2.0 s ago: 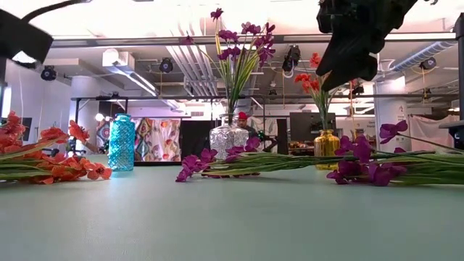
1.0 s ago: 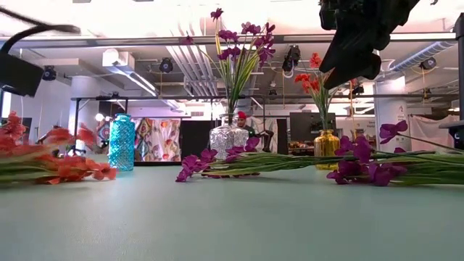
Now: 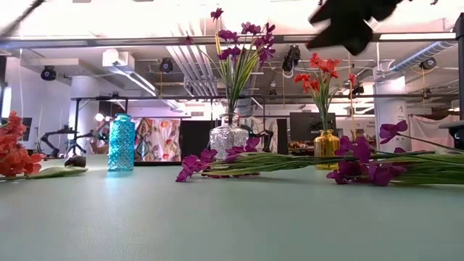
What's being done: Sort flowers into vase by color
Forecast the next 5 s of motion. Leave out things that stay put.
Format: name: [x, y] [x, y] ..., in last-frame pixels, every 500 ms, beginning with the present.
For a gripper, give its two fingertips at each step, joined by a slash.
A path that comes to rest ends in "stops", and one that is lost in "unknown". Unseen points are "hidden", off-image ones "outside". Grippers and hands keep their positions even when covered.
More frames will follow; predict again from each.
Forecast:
red flower bunch: [23, 17] [160, 33] [162, 34] hidden hidden [288, 20] [319, 33] [324, 46] [331, 52] [329, 55] [327, 59]
robot's left gripper: outside outside outside outside outside outside [140, 23]/[140, 15] [131, 36]/[130, 30] stops
robot's right gripper: [306, 23]/[304, 45] outside outside outside outside outside [316, 13]/[316, 14] [320, 31]/[321, 31] [329, 35]/[330, 35] [330, 48]/[330, 48] [325, 54]/[325, 54]

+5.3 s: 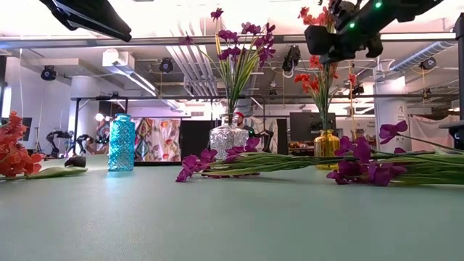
red flower bunch: [326, 61] [326, 64] [327, 65] [327, 76] [330, 86] stops
robot's left gripper: [130, 37]/[130, 32] [130, 38]/[130, 32] [128, 41]/[127, 36] [113, 26]/[111, 18] [114, 26]/[113, 18] [99, 37]/[97, 26] [66, 86]/[68, 82] [76, 130]/[82, 131] [57, 155]/[70, 158] [61, 167]/[73, 171] [86, 169]/[94, 172]
robot's right gripper: [322, 59]/[323, 59] [322, 62]/[322, 62] [321, 62]/[324, 62] [321, 68]/[329, 68] [319, 75]/[331, 76] [322, 59]/[333, 63] [324, 45]/[334, 51] [321, 35]/[330, 42] stops

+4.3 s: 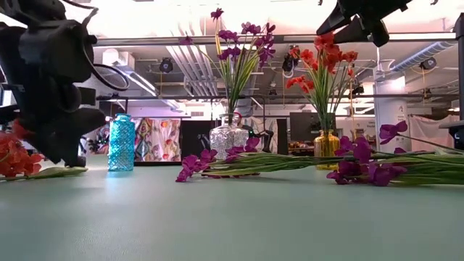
dark tulip with green leaves: [52, 171] [59, 172] [65, 173] [65, 173] [67, 173] [79, 161] [90, 94] [79, 34] [120, 35] [147, 39] [138, 52]
robot's left gripper: [60, 164]/[73, 167] [74, 174]/[84, 177] [76, 157]/[85, 160] [48, 168]/[57, 171] [55, 183]/[63, 185] [61, 173]/[62, 173] [109, 85]/[109, 85] outside outside outside [143, 31]/[143, 31]
robot's right gripper: [319, 32]/[328, 39] [319, 33]/[328, 40] [319, 33]/[328, 41] [319, 33]/[328, 41] [319, 33]/[328, 41] [319, 29]/[327, 37] [322, 24]/[329, 33] [325, 18]/[330, 29] [310, 11]/[316, 20] [309, 6]/[313, 16] [307, 5]/[312, 15]

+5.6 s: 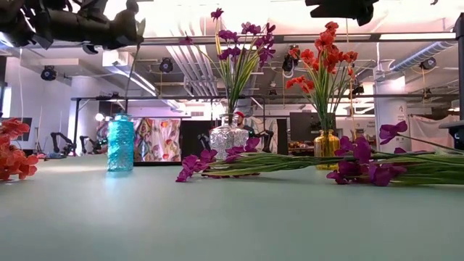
dark tulip with green leaves: [136, 58] [136, 55] [141, 59] [141, 60] [144, 64] [144, 66] [144, 78] [144, 93] stops
robot's left gripper: [142, 40]/[142, 40] [142, 36]/[142, 36] [147, 40]/[147, 40] [147, 42]/[147, 42] [150, 47]/[150, 47] [149, 48]/[151, 47] [147, 54]/[155, 53] [138, 53]/[148, 50] [140, 54]/[147, 49] [128, 30]/[126, 13] [72, 45]/[62, 17]
robot's right gripper: [307, 4]/[312, 14] [307, 3]/[312, 13] [307, 3]/[312, 13] [307, 3]/[312, 13] [307, 3]/[312, 13] [307, 2]/[311, 12] [307, 2]/[311, 12] [307, 2]/[311, 12] outside/[310, 8] outside [338, 13]/[342, 34]

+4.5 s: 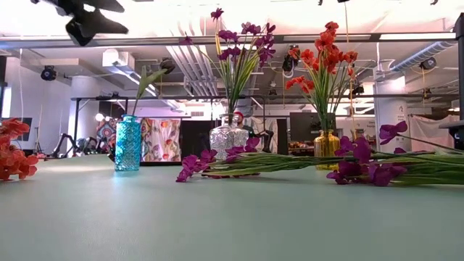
robot's left gripper: [128, 30]/[126, 13] [72, 45]/[62, 17] [64, 76]/[54, 49] [76, 55]/[57, 18] [101, 26]/outside [43, 69]/[26, 61] [38, 74]/[22, 76] [30, 70]/[14, 72] outside [26, 76]/[22, 79] [56, 79]/[49, 79]
robot's right gripper: outside [338, 13]/[342, 34] outside outside outside [393, 27]/[399, 39] [430, 98]/[442, 97] [427, 118]/[444, 115] [405, 98]/[419, 99] [421, 122]/[442, 122] [412, 109]/[426, 113]

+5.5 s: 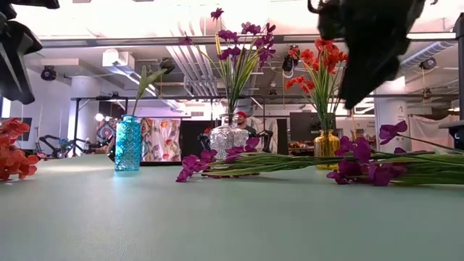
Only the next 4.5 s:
purple flower bunch: [261, 162] [261, 162] [261, 162] [262, 162] [264, 161] [249, 139] [249, 40] [265, 23] [276, 28] [273, 28]
robot's left gripper: [27, 102]/[17, 99] [52, 95]/[47, 91] [24, 104]/[12, 100] [21, 105]/[8, 101] [56, 91]/[50, 86] [95, 64]/[91, 52] [113, 43]/[108, 25] outside outside outside
robot's right gripper: [339, 101]/[344, 109] [299, 143]/[303, 139] [295, 162]/[299, 156] [288, 165]/[292, 160] [285, 166]/[289, 164] [278, 148]/[278, 148] [259, 33]/[259, 33] outside outside outside

